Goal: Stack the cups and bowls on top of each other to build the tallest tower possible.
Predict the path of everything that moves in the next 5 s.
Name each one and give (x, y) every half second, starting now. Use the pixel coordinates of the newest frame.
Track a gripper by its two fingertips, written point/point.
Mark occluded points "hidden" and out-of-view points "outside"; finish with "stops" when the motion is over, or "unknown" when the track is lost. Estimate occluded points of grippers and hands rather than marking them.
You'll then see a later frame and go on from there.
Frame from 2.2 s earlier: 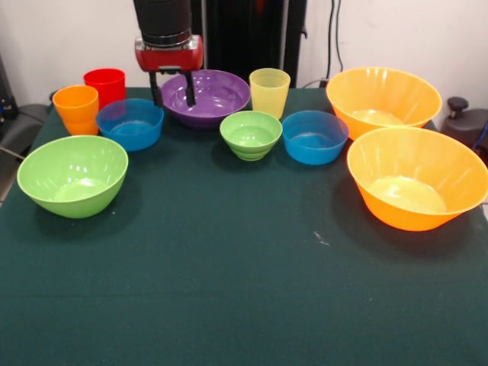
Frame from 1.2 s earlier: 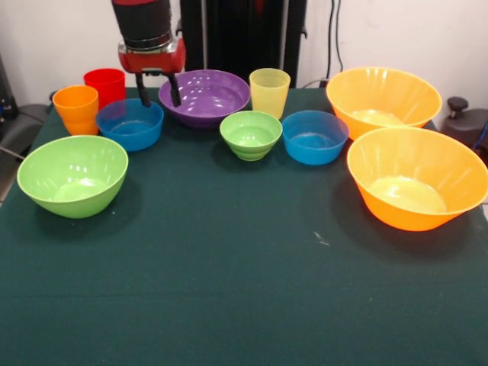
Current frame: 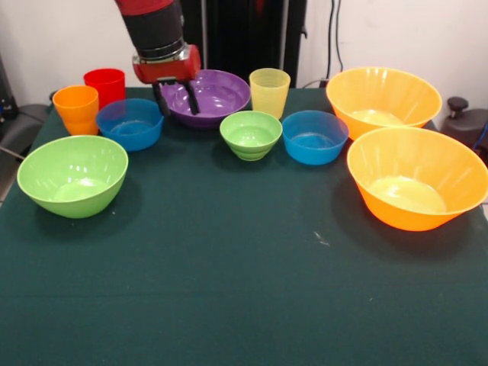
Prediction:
gripper: (193, 114)/(172, 116) (197, 114)/(175, 115) (178, 113)/(155, 112) (161, 112)/(138, 110) (152, 111)/(129, 108) (156, 117)/(134, 115) (162, 122)/(140, 120) (169, 126)/(147, 124) (165, 122)/(144, 120) stops

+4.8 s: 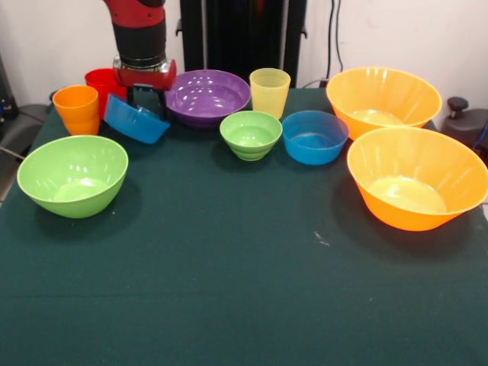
translucent blue bowl: (136, 120) (132, 126) (124, 130) (124, 130) (124, 130) (123, 130) (123, 130) (123, 130) (122, 130) (113, 129) (108, 129)
orange cup: (78, 111) (78, 111) (74, 111) (74, 111) (74, 111) (74, 111) (74, 111) (74, 111) (73, 111) (65, 111) (60, 111)
gripper: (163, 120)/(142, 118) (161, 118)/(140, 116) (151, 113)/(128, 110) (154, 115)/(131, 112) (166, 118)/(143, 116) (177, 121)/(154, 119) (190, 127)/(167, 125) (192, 127)/(170, 126) (189, 125)/(166, 124) (175, 125)/(153, 123) (171, 125)/(149, 123)

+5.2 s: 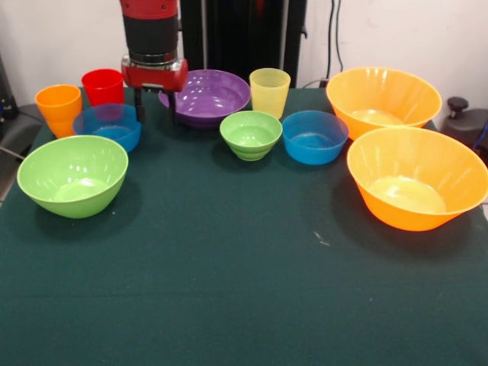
gripper: (171, 125)/(149, 122) (184, 120)/(162, 119) (187, 116)/(165, 115) (189, 114)/(166, 112) (194, 111)/(171, 110) (186, 108)/(164, 106) (170, 109)/(147, 107) (168, 114)/(145, 113) (164, 118)/(141, 116) (157, 124)/(134, 123) (157, 125)/(135, 124)

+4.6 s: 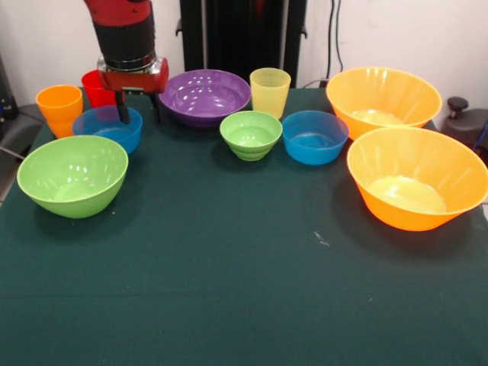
translucent blue bowl: (108, 130) (108, 130) (108, 130) (108, 130) (106, 131) (108, 127) (120, 110) (143, 89) (219, 106) (254, 132) (250, 148)
gripper: (157, 124)/(134, 123) (157, 125)/(134, 125) (156, 129)/(134, 129) (157, 135)/(136, 135) (144, 138)/(143, 138) (141, 136)/(141, 136) (157, 112)/(157, 112) (179, 83)/(179, 83) (255, 98)/(255, 98) (303, 132)/(303, 132) (290, 146)/(290, 146)

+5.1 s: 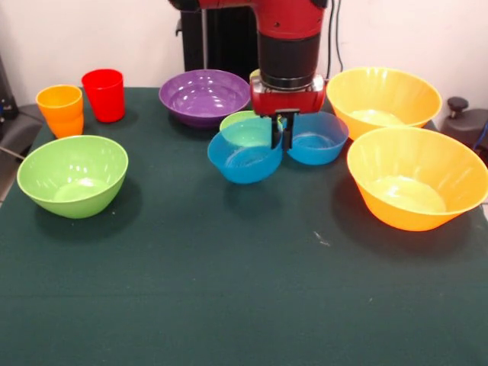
translucent blue bowl: (246, 150) (237, 165) (227, 170) (222, 171) (221, 172) (221, 172) (221, 172) (238, 193) (242, 198) stops
gripper: (285, 149)/(285, 149) (276, 165)/(276, 165) (267, 171)/(267, 171) (262, 173)/(262, 173) (262, 173)/(262, 173) (262, 173)/(262, 173) (262, 173)/(262, 173) (276, 173)/(249, 172) (276, 173)/(249, 172) (278, 169)/(249, 168) (257, 153)/(227, 150)

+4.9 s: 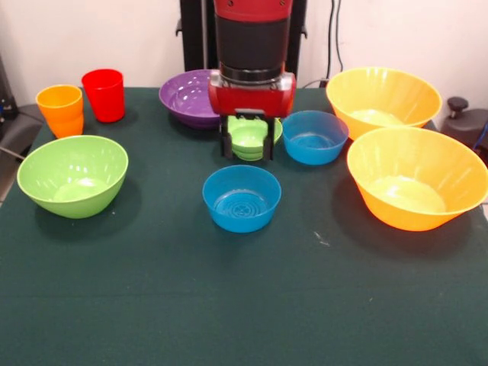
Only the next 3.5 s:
gripper: (264, 159)/(234, 157) (227, 118)/(197, 115) (161, 65)/(132, 62) (153, 78)/(126, 75) (187, 81)/(160, 80) (191, 75)/(163, 73) (216, 54)/(188, 52) (243, 15)/(215, 13)

